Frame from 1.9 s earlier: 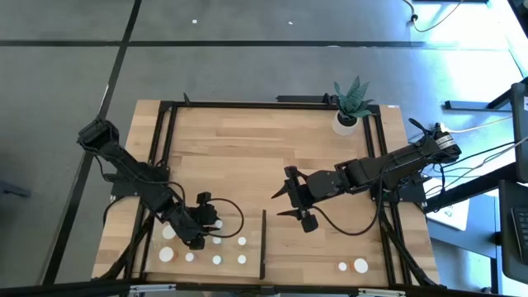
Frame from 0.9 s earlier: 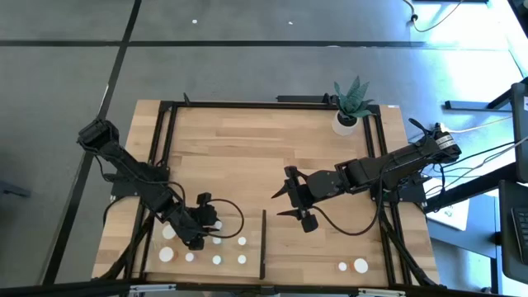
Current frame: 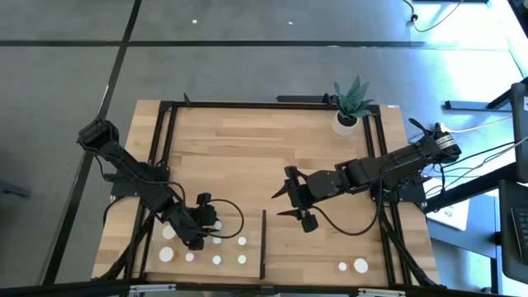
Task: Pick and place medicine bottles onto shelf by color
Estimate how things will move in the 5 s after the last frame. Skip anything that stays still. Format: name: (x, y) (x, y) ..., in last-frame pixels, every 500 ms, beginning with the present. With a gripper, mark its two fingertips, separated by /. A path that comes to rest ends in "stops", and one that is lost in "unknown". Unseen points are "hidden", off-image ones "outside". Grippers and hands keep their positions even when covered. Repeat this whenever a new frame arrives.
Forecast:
robot's left gripper: (220, 223)/(219, 231) (219, 224)/(217, 232) (218, 223)/(216, 231) (214, 219)/(212, 227) (213, 216)/(211, 224) (215, 197)/(215, 205) (216, 191)/(217, 199) stops
robot's right gripper: (277, 214)/(272, 198) (277, 214)/(272, 198) (277, 214)/(272, 198) (277, 214)/(273, 198) (290, 207)/(287, 191) (313, 198)/(313, 185) (324, 196)/(328, 184) (320, 188)/(328, 179) (324, 181)/(333, 173) (324, 184)/(333, 176) (325, 187)/(333, 179)

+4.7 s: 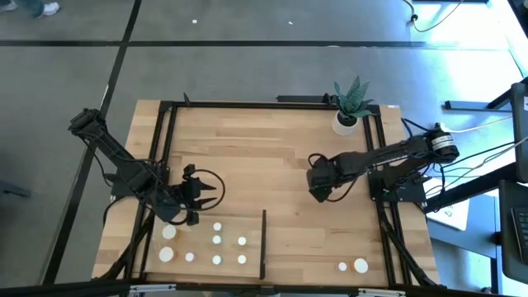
robot's right gripper: (324, 186)/(333, 178) (325, 187)/(333, 179) (324, 188)/(333, 180) (324, 188)/(333, 180) (326, 186)/(331, 181) (317, 185)/(322, 180) (290, 169)/(293, 163) (259, 168)/(261, 162) (254, 176)/(255, 170) (253, 179)/(254, 173) (254, 181)/(255, 175)

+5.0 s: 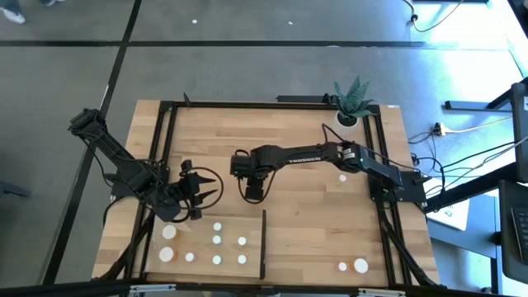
robot's left gripper: (216, 182)/(218, 190) (216, 182)/(218, 190) (216, 182)/(218, 190) (216, 182)/(218, 190) (216, 183)/(218, 191) (220, 175)/(222, 182) (227, 172)/(230, 179) (230, 174)/(232, 181) (230, 173)/(232, 180) (235, 177)/(237, 185) (244, 174)/(249, 188)
robot's right gripper: (254, 181)/(255, 175) (253, 181)/(254, 175) (252, 184)/(254, 174) (256, 183)/(258, 172) (262, 166)/(266, 155) (273, 177)/(274, 164) (287, 179)/(289, 165) (281, 194)/(280, 180) stops

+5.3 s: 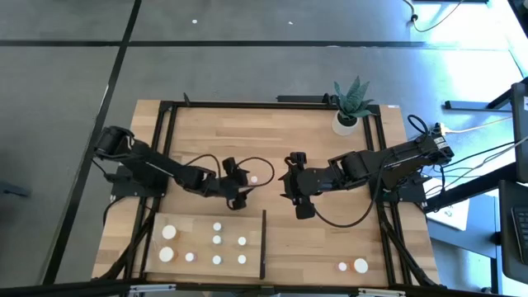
small pink bottle: (254, 181) (254, 181) (254, 181) (254, 181) (254, 181) (254, 181) (253, 181) (253, 180) (239, 190) (222, 202) (205, 214)
robot's left gripper: (250, 173)/(254, 188) (252, 169)/(257, 183) (254, 170)/(258, 184) (256, 175)/(258, 183) (256, 176)/(258, 182) (255, 174)/(258, 183) (254, 173)/(257, 183) (255, 176)/(257, 182) (251, 177)/(252, 182) (229, 189)/(230, 195) (210, 213)/(209, 219)

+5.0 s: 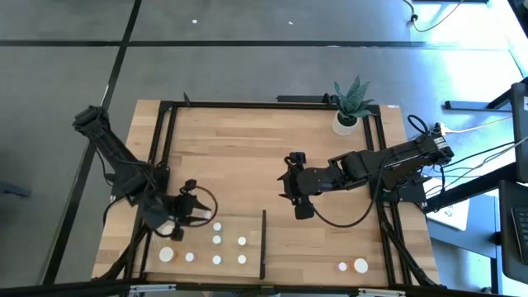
small pink bottle: (205, 214) (193, 227) (192, 233) (193, 235) (192, 236) stops
robot's left gripper: (210, 213)/(209, 219) (197, 226)/(195, 232) (197, 232)/(195, 239) (197, 233)/(196, 240) (197, 233)/(195, 240) (196, 235)/(195, 241) (197, 236)/(195, 244) (198, 233)/(194, 246) (198, 231)/(194, 246) (202, 226)/(198, 242) (217, 199)/(216, 215)
robot's right gripper: (279, 194)/(278, 180) (279, 203)/(277, 189) (280, 208)/(276, 195) stops

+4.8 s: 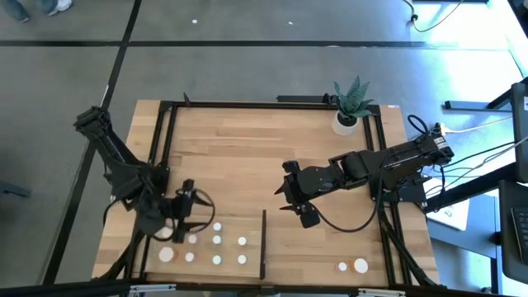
robot's left gripper: (212, 207)/(210, 223) (220, 193)/(220, 208) stops
robot's right gripper: (280, 208)/(275, 195) (278, 210)/(274, 196) (301, 179)/(307, 168) (331, 173)/(339, 165) (341, 177)/(349, 170) (338, 180)/(346, 172) (338, 180)/(345, 172) (340, 181)/(347, 173) (339, 182)/(346, 174) (340, 181)/(346, 175) (336, 180)/(340, 176)

